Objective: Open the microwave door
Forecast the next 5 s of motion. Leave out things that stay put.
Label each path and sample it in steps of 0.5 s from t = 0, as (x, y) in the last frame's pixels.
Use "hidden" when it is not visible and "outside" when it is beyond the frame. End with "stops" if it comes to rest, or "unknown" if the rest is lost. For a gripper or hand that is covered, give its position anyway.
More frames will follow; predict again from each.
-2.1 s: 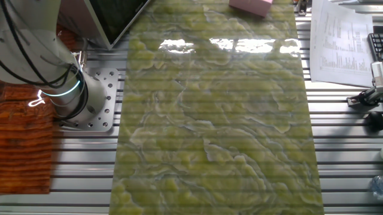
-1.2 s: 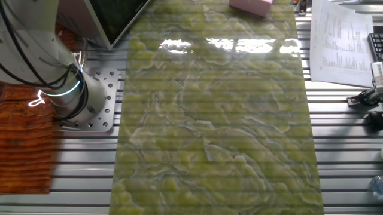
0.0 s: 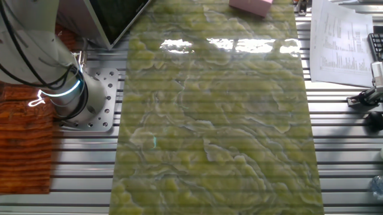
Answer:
black glass microwave door: (117, 15) (119, 15) (123, 15) (127, 15) stops

